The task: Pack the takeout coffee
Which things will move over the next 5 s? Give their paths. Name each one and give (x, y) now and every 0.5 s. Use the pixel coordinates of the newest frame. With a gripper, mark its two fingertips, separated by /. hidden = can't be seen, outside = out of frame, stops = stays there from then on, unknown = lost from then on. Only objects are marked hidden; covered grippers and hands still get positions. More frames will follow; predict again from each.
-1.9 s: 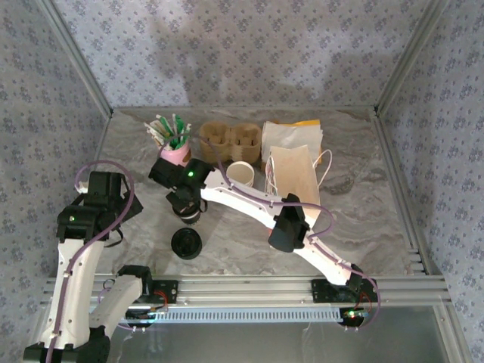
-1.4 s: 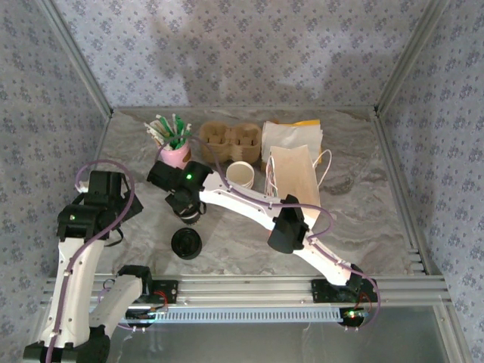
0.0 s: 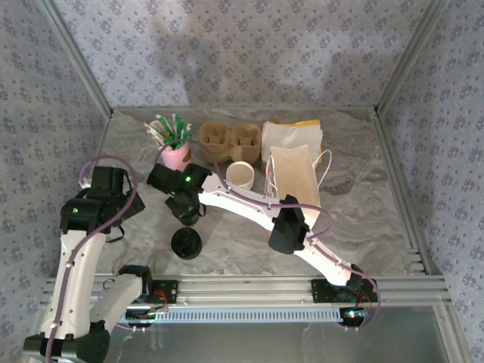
robot's left gripper: (98, 220)/(130, 203) (99, 220)/(130, 203) (111, 219)/(141, 203) (122, 217)/(149, 202) (144, 218)/(165, 207) (152, 221)/(172, 210) (156, 218)/(172, 209) (157, 216)/(172, 208) (160, 217)/(174, 209) (159, 217)/(173, 208) (143, 202)/(165, 189)
robot's right gripper: (182, 208)/(192, 199) (182, 208)/(192, 199) (183, 207)/(195, 197) (183, 200)/(196, 191) (187, 187)/(205, 182) (189, 195)/(207, 190) (187, 195)/(205, 190) (186, 195)/(204, 191) (186, 196)/(204, 192) (186, 195)/(205, 191) (183, 183)/(202, 176)

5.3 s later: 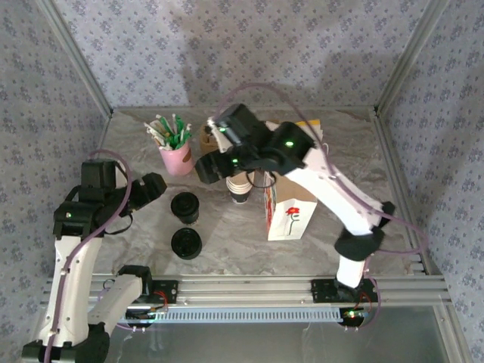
robot's left gripper: (141, 198)/(162, 185) (171, 193)/(195, 187) (183, 200)/(210, 197) (171, 201)/(198, 192) (178, 190)/(206, 186) (176, 186)/(204, 185) (179, 184)/(207, 185) (188, 168)/(205, 160) (208, 163)/(217, 153) (215, 154)/(222, 144) (213, 146)/(219, 136)
robot's right gripper: (202, 171)/(223, 162) (269, 170)/(293, 162) (298, 189)/(322, 183) (302, 195)/(326, 191) (286, 177)/(311, 173) (273, 167)/(295, 164) (272, 171)/(296, 167) (279, 148)/(304, 146) (287, 147)/(311, 146) (293, 145)/(316, 146) (294, 143)/(316, 146)

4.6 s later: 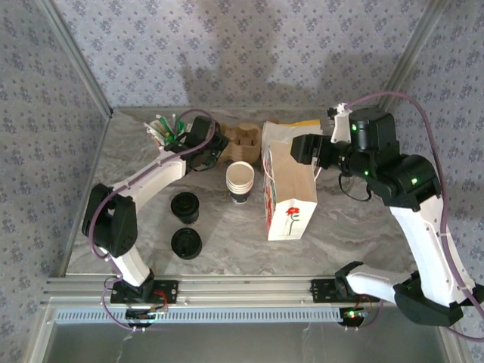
brown pulp cup carrier: (231, 138) (231, 138) (231, 137) (232, 136) (232, 135) (232, 135) (232, 133) (234, 128) (235, 120) (238, 101) (257, 90)
robot's left gripper: (216, 152)/(222, 141) (214, 147)/(219, 137) (215, 145)/(220, 135) (214, 145)/(219, 135) (216, 143)/(219, 136) (216, 141)/(218, 138) (218, 134)/(218, 134) (219, 127)/(219, 127) (221, 120)/(221, 120) (224, 102)/(224, 102) (231, 72)/(231, 72)
robot's right gripper: (294, 144)/(316, 146) (295, 142)/(316, 145) (296, 141)/(317, 145) (296, 141)/(317, 145) (297, 142)/(317, 146) (297, 142)/(317, 147) (298, 143)/(318, 147) (300, 141)/(320, 145) (303, 142)/(325, 146) (311, 134)/(332, 139) (308, 116)/(327, 124)

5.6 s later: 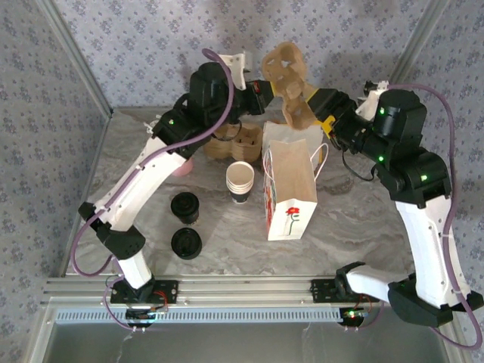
brown pulp cup carrier: (291, 85) (298, 89) (301, 91) (308, 96) (309, 98) (311, 99) (312, 100) (314, 104) (315, 107) (326, 119) (337, 133)
robot's left gripper: (270, 86)/(270, 86) (279, 92)/(279, 92) (282, 95)/(282, 95) (288, 100)/(288, 100) (290, 102)/(290, 102) (292, 104)/(292, 104) (292, 104)/(292, 104) (289, 102)/(296, 105) (273, 101)/(283, 104) (240, 116)/(251, 119) (257, 112)/(275, 120)
robot's right gripper: (310, 98)/(321, 117) (311, 94)/(318, 116) (306, 87)/(312, 110) (304, 86)/(308, 107) (302, 90)/(305, 108) (302, 93)/(305, 107) (304, 94)/(307, 107) (305, 97)/(308, 109) (310, 102)/(313, 114) (330, 119)/(335, 130) (341, 132)/(347, 141)

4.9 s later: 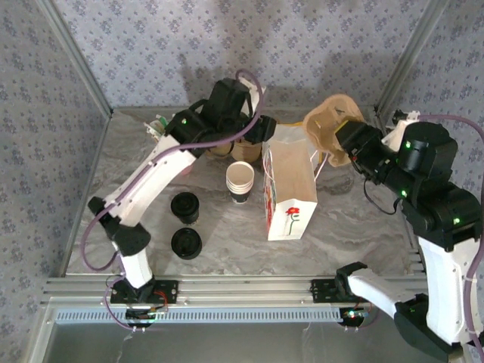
brown pulp cup carrier: (336, 130) (343, 144) (345, 147) (345, 147) (345, 147) (346, 147) (349, 147) (349, 148) (349, 148) (347, 150) (345, 151)
robot's left gripper: (253, 118)/(270, 124) (272, 123)/(285, 135) (279, 136)/(289, 151) (272, 141)/(282, 154) (276, 145)/(278, 149) (281, 152)/(281, 152) (282, 153)/(285, 154) (257, 122)/(277, 131) (241, 132)/(260, 141) (257, 143)/(271, 154) (262, 147)/(266, 150)
robot's right gripper: (339, 128)/(345, 138) (346, 141)/(352, 150) (347, 145)/(354, 154) (348, 145)/(354, 154) (346, 146)/(352, 155) (346, 145)/(352, 154) (352, 144)/(357, 153) (351, 145)/(357, 154) (351, 145)/(357, 154) (350, 146)/(356, 155) (347, 148)/(354, 157)

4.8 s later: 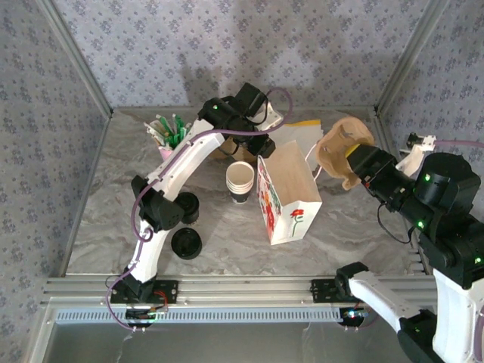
flower-printed paper bag: (288, 192) (282, 196) (287, 197) (300, 203) (298, 207) (301, 206) (301, 204) (297, 201) stops
brown pulp cup carrier: (346, 151) (345, 150) (348, 152) (352, 153) (355, 156) (352, 156) (350, 156) (347, 156) (340, 155) (325, 154) (303, 164)
robot's left gripper: (260, 145)/(268, 151) (269, 151)/(271, 153) (274, 152)/(275, 153) (276, 159)/(277, 160) (265, 166)/(266, 166) (263, 168)/(264, 167) (260, 172)/(262, 171) (256, 174)/(264, 171) (248, 166)/(265, 161) (217, 141)/(238, 138) (210, 142)/(229, 139)
robot's right gripper: (348, 148)/(355, 157) (347, 148)/(354, 156) (350, 149)/(357, 157) (358, 147)/(365, 155) (363, 146)/(370, 154) (358, 148)/(365, 156) (355, 146)/(363, 154) (353, 146)/(361, 154) (345, 143)/(352, 150) (333, 141)/(340, 148) (307, 147)/(316, 153)

